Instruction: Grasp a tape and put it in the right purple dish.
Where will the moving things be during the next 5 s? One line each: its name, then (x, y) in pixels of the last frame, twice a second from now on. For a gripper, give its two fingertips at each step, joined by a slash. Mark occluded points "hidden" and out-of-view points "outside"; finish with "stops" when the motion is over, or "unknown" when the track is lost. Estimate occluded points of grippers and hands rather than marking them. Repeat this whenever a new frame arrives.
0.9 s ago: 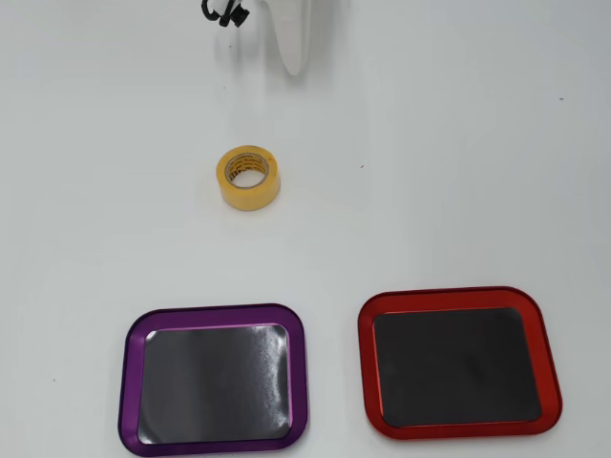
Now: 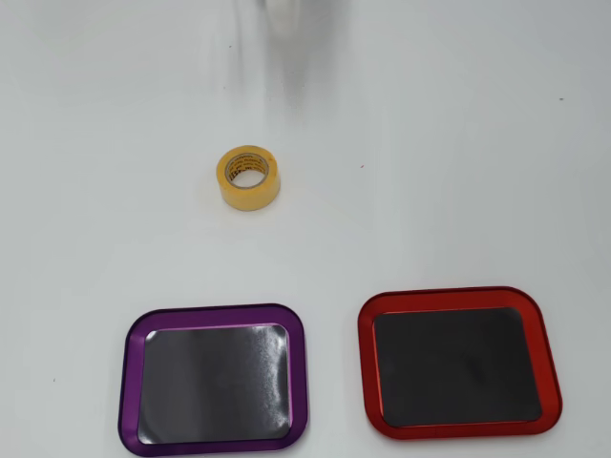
yellow tape roll: (248, 177) (248, 177) (248, 177) (248, 177) (247, 177) (268, 116) (285, 117) (273, 186) (245, 267) (230, 324) (234, 345)
gripper: (281, 33)/(281, 33) (280, 85)/(282, 98) (267, 119)/(268, 142) (243, 123)/(240, 146) (246, 146)/(244, 172) (244, 136)/(244, 137) (302, 83)/(302, 83) (224, 220)/(224, 220) (222, 300)/(222, 300) (239, 271)/(240, 288) (242, 87)/(240, 109)

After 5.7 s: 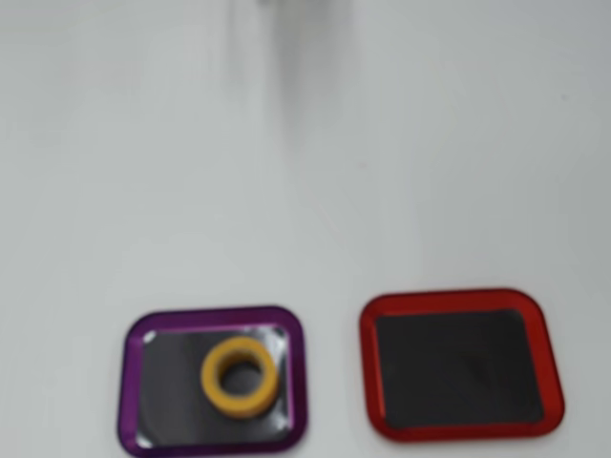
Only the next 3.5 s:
gripper: outside (279, 47)/(274, 52) (300, 75)/(295, 85) (299, 72)/(299, 72) stops

